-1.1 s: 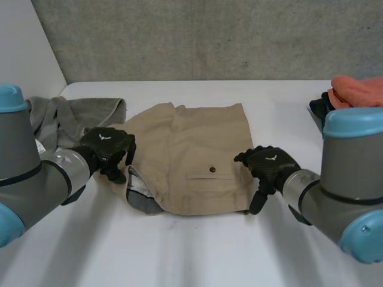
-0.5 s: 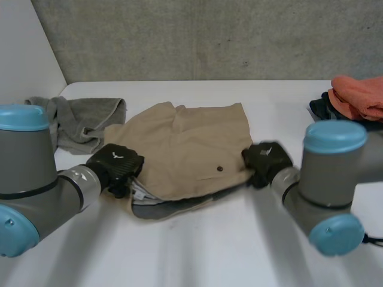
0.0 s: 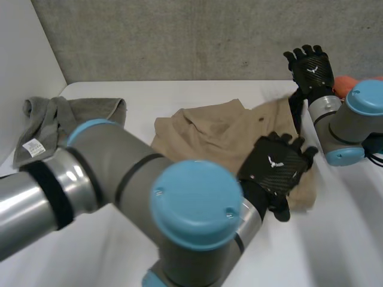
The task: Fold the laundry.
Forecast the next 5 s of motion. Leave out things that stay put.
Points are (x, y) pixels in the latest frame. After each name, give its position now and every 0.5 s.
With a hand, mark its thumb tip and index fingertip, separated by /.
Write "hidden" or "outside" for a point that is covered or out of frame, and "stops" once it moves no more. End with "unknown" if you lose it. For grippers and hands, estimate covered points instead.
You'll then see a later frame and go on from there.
khaki shorts: (236, 154) (232, 160) (233, 155) (214, 110) (196, 135) (191, 169) (190, 171) (191, 169) (203, 194) (217, 205) (213, 164)
left black-gloved robot hand: (283, 218)/(315, 149) (152, 172)/(176, 123) (147, 181)/(157, 167) outside (122, 82)/(127, 30) (129, 138)/(137, 95) (142, 231)/(155, 204) (144, 226)/(158, 206) (142, 248)/(154, 235) (135, 217)/(146, 205) (131, 159)/(140, 143)
right black-gloved robot hand: (291, 103)/(285, 54) (312, 176)/(294, 126) (295, 202)/(290, 187) outside (278, 103)/(281, 53) (277, 135)/(274, 97) (274, 187)/(263, 171) (275, 198)/(262, 186) (296, 232)/(279, 219) (302, 221)/(286, 204) (287, 165)/(277, 149)

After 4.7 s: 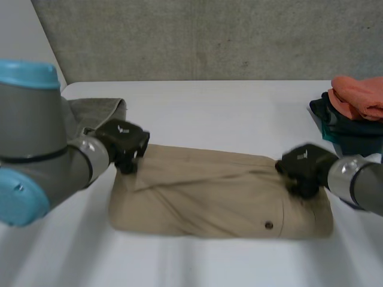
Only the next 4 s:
khaki shorts: (220, 194) (208, 145) (202, 143) (208, 195) (208, 199) (207, 196) (206, 198) stops
left black-gloved robot hand: (132, 170)/(142, 155) (130, 151)/(139, 136) (127, 182)/(137, 167) (121, 238)/(147, 196) (146, 168)/(164, 140) (144, 150)/(153, 137) (126, 160)/(143, 128) (134, 237)/(151, 207) (139, 279)/(153, 260)
right black-gloved robot hand: (293, 191)/(281, 173) (284, 148)/(274, 132) (285, 160)/(274, 146) (300, 230)/(282, 216) (298, 231)/(278, 213) (298, 227)/(279, 209) (297, 227)/(278, 208) (295, 222)/(278, 205) (304, 228)/(277, 196)

